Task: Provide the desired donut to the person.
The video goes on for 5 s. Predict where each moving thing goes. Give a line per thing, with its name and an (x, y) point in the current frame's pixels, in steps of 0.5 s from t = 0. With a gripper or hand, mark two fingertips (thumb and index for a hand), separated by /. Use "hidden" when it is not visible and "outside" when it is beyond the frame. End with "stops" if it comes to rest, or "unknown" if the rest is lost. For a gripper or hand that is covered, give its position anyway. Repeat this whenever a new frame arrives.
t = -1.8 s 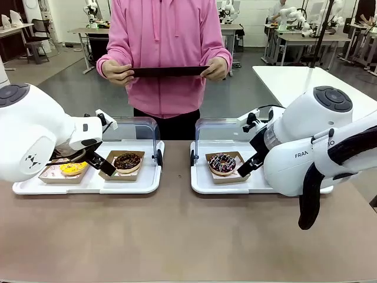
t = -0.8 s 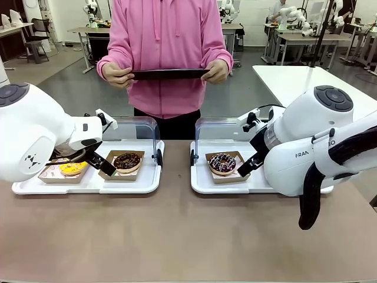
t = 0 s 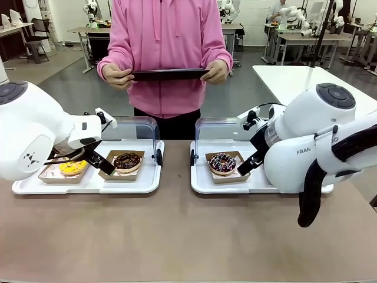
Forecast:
black serving tray: (170, 74) (171, 75) (171, 75) (172, 75) (173, 75) (174, 75) (175, 75) (176, 75) (178, 76) (181, 76) (183, 77)
hand on the left: (131, 70)/(134, 77) (132, 71)/(135, 77) (132, 71)/(135, 77) (133, 71)/(136, 77) (134, 72)/(137, 78) (135, 73)/(138, 78) (136, 71)/(139, 77) (137, 72)/(140, 78) (139, 73)/(142, 79) (142, 74)/(148, 80) (137, 85)/(140, 92)
hand on the right: (207, 68)/(201, 79) (208, 69)/(202, 80) (209, 69)/(202, 81) (209, 69)/(203, 81) (210, 70)/(204, 81) (211, 71)/(205, 81) (212, 70)/(206, 81) (213, 70)/(207, 81) (215, 71)/(208, 82) (221, 72)/(213, 83) (227, 73)/(218, 84)
robot's left gripper: (113, 173)/(94, 160) (83, 159)/(70, 147) (40, 143)/(33, 129) (36, 138)/(29, 124) (35, 135)/(28, 122) stops
robot's right gripper: (260, 159)/(240, 172) (290, 139)/(279, 156) (327, 129)/(323, 149) (326, 126)/(321, 146) (326, 124)/(322, 143) (329, 119)/(323, 138) (329, 116)/(322, 134) stops

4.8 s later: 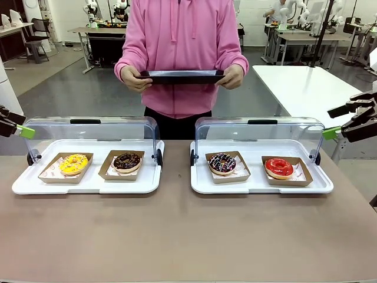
black serving tray: (183, 77) (183, 77) (185, 77) (184, 77) (186, 77) (187, 78) (190, 78) (190, 71) (192, 74) stops
hand on the left: (140, 75)/(151, 81) (132, 99)/(123, 109) (128, 106)/(119, 116) (127, 106)/(119, 116) (126, 107)/(119, 116) (127, 108)/(119, 116) stops
hand on the right: (225, 73)/(216, 84) (229, 72)/(221, 83) (232, 71)/(223, 83) (231, 70)/(223, 81) (233, 69)/(225, 80) (235, 72)/(226, 83) (238, 74)/(227, 85) (239, 71)/(222, 81) (240, 73)/(225, 84) stops
robot's left gripper: (33, 135)/(25, 122) (33, 135)/(25, 122) (33, 135)/(25, 122) (33, 135)/(25, 122) (47, 142)/(41, 127) (84, 176)/(85, 155) (100, 171)/(104, 151) (96, 177)/(105, 158) (100, 183)/(108, 164) (103, 183)/(110, 168) (105, 180)/(107, 176)

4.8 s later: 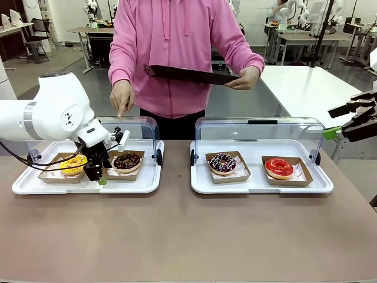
chocolate sprinkle donut in cardboard box: (123, 165) (123, 165) (123, 164) (121, 156) (105, 149) (90, 142) (93, 133) stops
black serving tray: (192, 75) (191, 75) (190, 75) (186, 79) (180, 83) (175, 84) (174, 84) (174, 88) (175, 103) (175, 108) (175, 108)
hand on the left: (128, 109)/(119, 116) (128, 109)/(119, 116) (127, 109)/(119, 116) (137, 91)/(134, 100) (137, 83)/(136, 93) (131, 83)/(129, 93) (130, 80)/(126, 90) (128, 82)/(125, 91) (119, 94)/(121, 106) (119, 98)/(121, 111) (118, 98)/(120, 111)
hand on the right: (240, 74)/(225, 85) (239, 74)/(224, 85) (238, 74)/(223, 85) (233, 75)/(220, 86) (225, 79)/(217, 90) (219, 81)/(218, 91) (218, 79)/(223, 87) (218, 84)/(224, 89) (227, 97)/(231, 104) (227, 104)/(232, 110) (227, 105)/(232, 111)
robot's left gripper: (107, 178)/(108, 176) (106, 183)/(108, 176) (108, 176)/(108, 176) (99, 180)/(99, 179) (84, 152)/(85, 151) (63, 156)/(63, 155) (67, 150)/(67, 150) stops

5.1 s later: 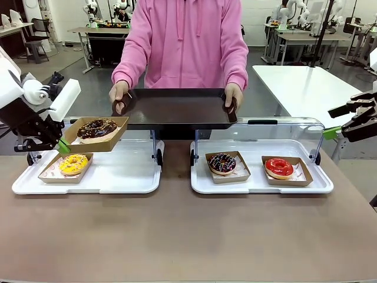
chocolate sprinkle donut in cardboard box: (94, 134) (95, 133) (117, 100) (139, 94) (146, 101) (149, 107) (150, 110) (149, 108) (150, 98) (156, 90) (157, 87)
black serving tray: (175, 108) (175, 109) (175, 109) (175, 109) (175, 109) (175, 109) (175, 109) (173, 107) (173, 98) (177, 90) (176, 89)
hand on the left: (118, 98)/(120, 111) (118, 99)/(120, 111) (118, 99)/(120, 111) (118, 99)/(120, 112) (118, 99)/(120, 112) (118, 99)/(120, 112) (118, 99)/(120, 112) (118, 97)/(119, 110) (121, 91)/(122, 102) (129, 86)/(129, 97) (128, 84)/(127, 94)
hand on the right: (227, 106)/(232, 111) (227, 107)/(232, 111) (227, 107)/(232, 111) (227, 107)/(232, 111) (227, 107)/(232, 111) (227, 107)/(232, 111) (227, 107)/(232, 111) (226, 106)/(231, 111) (222, 94)/(228, 104) (223, 83)/(226, 99) (219, 89)/(224, 98)
robot's left gripper: (67, 151)/(67, 150) (67, 151)/(67, 150) (91, 116)/(91, 115) (125, 101)/(125, 101) (134, 113)/(134, 113) (135, 119)/(138, 106) (135, 118)/(139, 102) (132, 117)/(136, 101) stops

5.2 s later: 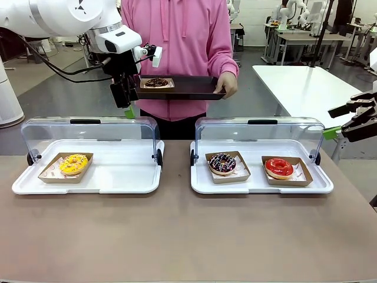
chocolate sprinkle donut in cardboard box: (157, 85) (156, 85) (154, 84) (156, 84) (157, 85) (158, 85) (159, 85) (162, 85) (166, 85) (170, 86) (170, 85)
black serving tray: (175, 88) (174, 88) (173, 87) (174, 87) (176, 87) (176, 88) (177, 87) (180, 87) (184, 87) (188, 87) (188, 86)
hand on the left: (127, 83)/(125, 93) (126, 83)/(125, 92) (125, 82)/(124, 91) (126, 83)/(124, 91) (128, 83)/(124, 91) (128, 84)/(125, 91) (130, 84)/(127, 91) (134, 83)/(131, 91) (132, 86)/(127, 92) (100, 97)/(85, 101) (84, 106)/(69, 116)
hand on the right: (216, 92)/(223, 97) (215, 91)/(222, 97) (215, 90)/(222, 96) (216, 90)/(224, 96) (218, 91)/(225, 97) (220, 90)/(226, 96) (220, 88)/(226, 94) (223, 87)/(228, 94) (227, 88)/(232, 94) (230, 86)/(236, 92) (230, 85)/(236, 91)
robot's left gripper: (132, 117)/(136, 101) (132, 117)/(136, 101) (132, 117)/(136, 101) (100, 120)/(100, 107) (41, 140)/(41, 122) (22, 135)/(21, 117) (17, 124)/(13, 107) (18, 119)/(13, 102) stops

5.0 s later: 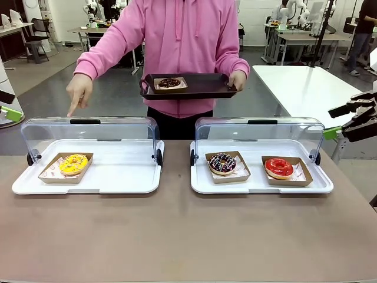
robot's left gripper: (20, 117)/(14, 100) (20, 117)/(14, 100) (20, 117)/(14, 100) (19, 142)/(19, 122) (10, 176)/(27, 152) (10, 175)/(28, 152) (29, 180)/(47, 161) (38, 176)/(53, 158) (40, 182)/(54, 164) (43, 184)/(56, 166) (49, 179)/(52, 174)

